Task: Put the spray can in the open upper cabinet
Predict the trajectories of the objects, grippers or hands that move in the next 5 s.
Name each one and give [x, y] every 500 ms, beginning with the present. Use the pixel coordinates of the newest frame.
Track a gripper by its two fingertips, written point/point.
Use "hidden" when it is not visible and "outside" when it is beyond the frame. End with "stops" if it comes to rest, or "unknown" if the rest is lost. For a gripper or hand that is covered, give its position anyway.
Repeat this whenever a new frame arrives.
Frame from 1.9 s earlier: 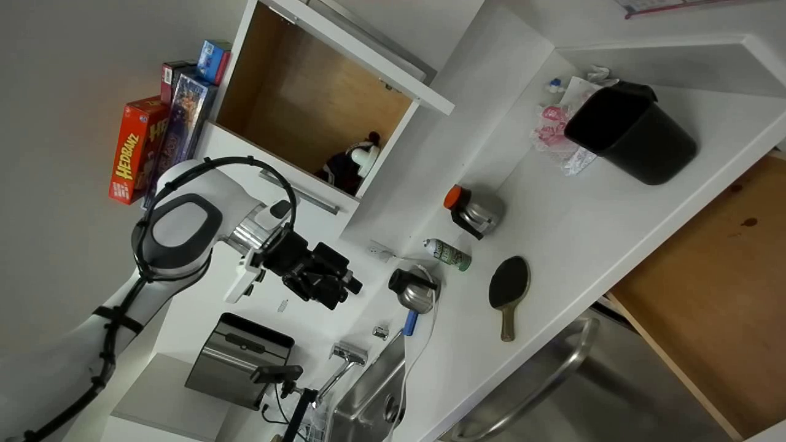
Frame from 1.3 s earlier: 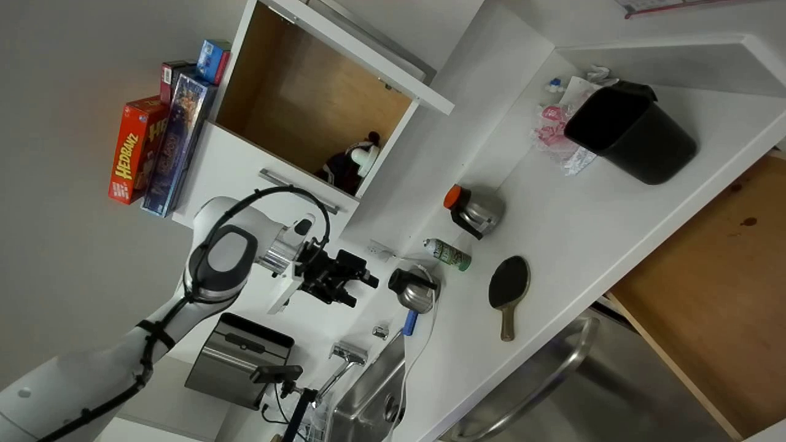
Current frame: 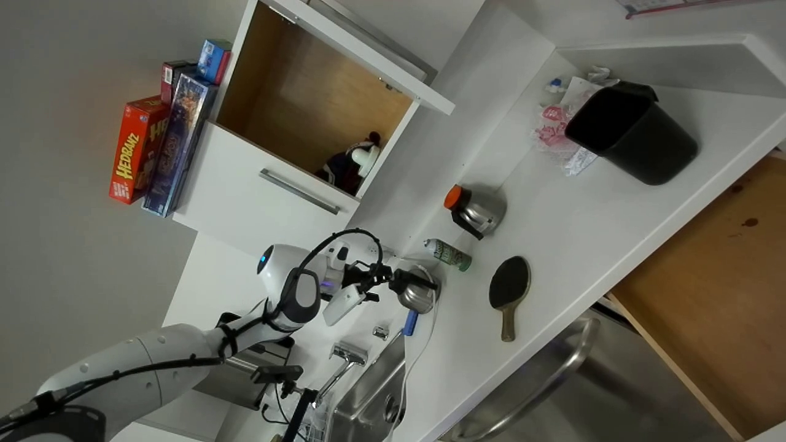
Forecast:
gripper: [398, 281]/[379, 297] [418, 273]/[401, 289] [432, 272]/[416, 288] [441, 263]/[425, 278] [438, 251]/[424, 265] [440, 249]/[426, 263] [445, 248]/[431, 261] [449, 250]/[435, 263] [452, 249]/[437, 262] stops

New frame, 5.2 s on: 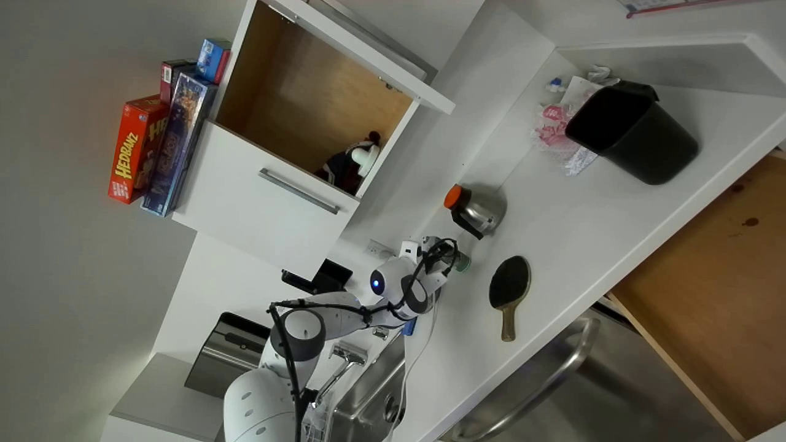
green spray can: [446, 253] [438, 253] [436, 243] [425, 230] [407, 212] [391, 199] [380, 195] [369, 190] [359, 178] [352, 156] [345, 139]
gripper: [449, 247]/[439, 257] [440, 248]/[429, 256] [440, 240]/[429, 247] [426, 227]/[416, 233] [406, 211]/[397, 216] [390, 192]/[383, 199] [369, 183]/[363, 190] [358, 181]/[353, 189] [361, 181]/[356, 189] [349, 146]/[346, 156] [332, 119]/[329, 130]

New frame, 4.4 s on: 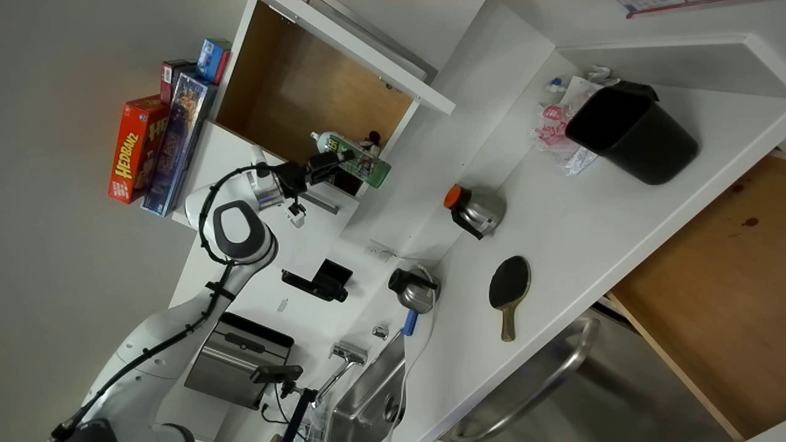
green spray can: [354, 160] [346, 143] [338, 126] [341, 119] [351, 118] [361, 117] stops
gripper: [352, 153]/[349, 163] [334, 123]/[331, 134] [330, 112]/[327, 123] [343, 111]/[338, 122] [358, 104]/[353, 116] [363, 107]/[358, 119] [365, 107]/[359, 120] [352, 98]/[347, 114] [333, 95]/[331, 114] [323, 96]/[321, 118] [314, 108]/[311, 131]

